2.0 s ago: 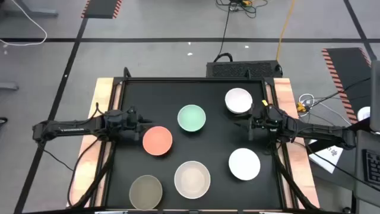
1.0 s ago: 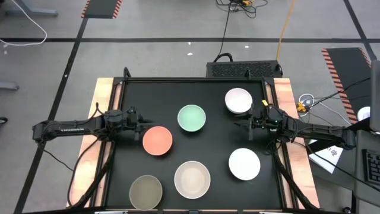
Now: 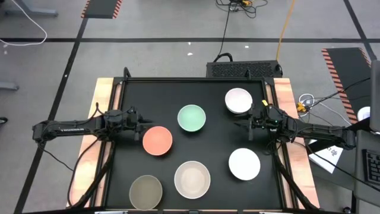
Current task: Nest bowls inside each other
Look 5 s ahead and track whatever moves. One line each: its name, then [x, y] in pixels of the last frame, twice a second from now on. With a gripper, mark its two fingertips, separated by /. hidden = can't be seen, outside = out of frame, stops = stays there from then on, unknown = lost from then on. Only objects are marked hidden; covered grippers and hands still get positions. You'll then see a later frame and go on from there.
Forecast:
left gripper: [153, 121]/[153, 125] [153, 121]/[153, 125] [153, 117]/[153, 121] [151, 113]/[152, 117] [150, 110]/[150, 114] [148, 108]/[149, 113] [150, 111]/[151, 115] stops
right gripper: [234, 117]/[234, 123] [234, 116]/[234, 123] [235, 115]/[235, 121] [239, 110]/[239, 116] [242, 105]/[242, 112] [240, 106]/[240, 114] [238, 103]/[236, 109] [245, 94]/[247, 109] [245, 96]/[248, 108] stops

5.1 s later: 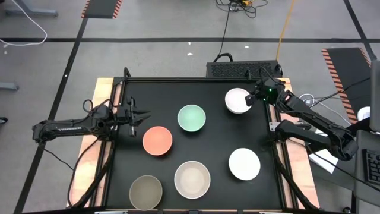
pale pink bowl: [239, 101] [239, 101] [239, 101] [239, 101] [239, 101] [239, 101] [239, 101] [239, 101] [238, 102] [238, 103] [228, 102]
left gripper: [151, 111]/[151, 115] [151, 117]/[151, 122] stops
right gripper: [245, 97]/[248, 106] [246, 95]/[250, 104] [243, 92]/[248, 100] [243, 92]/[249, 100] [242, 93]/[248, 101] [241, 93]/[247, 101] [240, 93]/[247, 100] [241, 95]/[247, 100] [241, 97]/[245, 101] [239, 99]/[242, 102] [232, 98]/[235, 100]

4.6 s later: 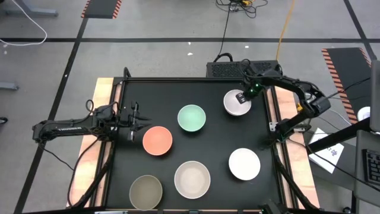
pale pink bowl: [237, 103] [226, 101] [215, 100] [202, 111] [197, 116] [194, 114] [194, 115] [197, 118] [199, 117] [201, 116] [202, 116]
mint green bowl: [192, 118] [192, 118] [192, 118] [192, 118] [192, 118] [192, 118] [193, 119] [196, 119] [198, 119] [200, 118] [202, 118]
right gripper: [239, 99]/[242, 102] [230, 97]/[233, 100] [221, 95]/[224, 97] [205, 106]/[209, 108] [199, 112]/[202, 113] [196, 109]/[199, 111] [196, 111]/[199, 111] [198, 113]/[200, 113] [199, 112]/[202, 112] stops

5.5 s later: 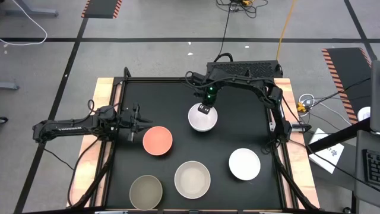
left gripper: [153, 121]/[153, 126] [153, 121]/[152, 126] [153, 121]/[152, 125] [153, 120]/[152, 125] [153, 120]/[152, 125] [153, 121]/[152, 126] [153, 122]/[152, 127] [153, 122]/[152, 127] [151, 118]/[151, 123] [151, 116]/[151, 121] [150, 109]/[150, 114]
right gripper: [202, 112]/[205, 111] [202, 112]/[205, 112] [202, 112]/[204, 112] [202, 112]/[204, 112] [201, 112]/[204, 111] [200, 111]/[205, 111] [205, 115]/[211, 116] [215, 117]/[221, 119] [235, 111]/[237, 112] [241, 113]/[242, 114] [240, 113]/[241, 114]

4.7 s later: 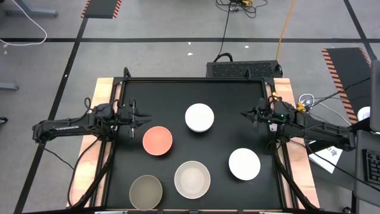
coral orange bowl: [157, 141] [157, 141] [157, 141] [157, 141] [157, 141] [158, 141] [160, 140] [161, 139] [170, 130] [186, 120] [197, 116]
left gripper: [151, 115]/[151, 120] [149, 105]/[150, 111] [152, 119]/[156, 120] [141, 136]/[150, 130] [141, 139]/[149, 135] [146, 142]/[151, 139] [148, 141]/[152, 138] [149, 139]/[153, 137] [157, 131]/[160, 129] [173, 119]/[176, 117] [187, 113]/[189, 112]

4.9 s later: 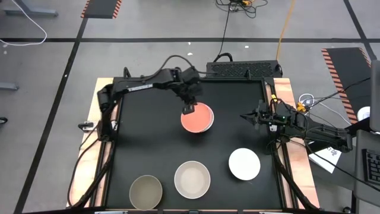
left gripper: [186, 114]/[188, 114] [192, 106]/[194, 108] [192, 110]/[194, 111] [194, 113]/[195, 114] [195, 115]/[197, 118] [192, 114]/[195, 118] [176, 109]/[182, 109] [165, 108]/[169, 113] [155, 108]/[156, 117] [151, 108]/[152, 119] [150, 109]/[151, 119]
right gripper: [240, 115]/[241, 116] [240, 115]/[241, 116] [240, 115]/[241, 116] [240, 115]/[241, 116] [240, 115]/[241, 116] [240, 115]/[241, 116] [240, 115]/[241, 116] [240, 115]/[240, 117] [239, 115]/[240, 117] [240, 123]/[241, 125] [245, 131]/[247, 134]

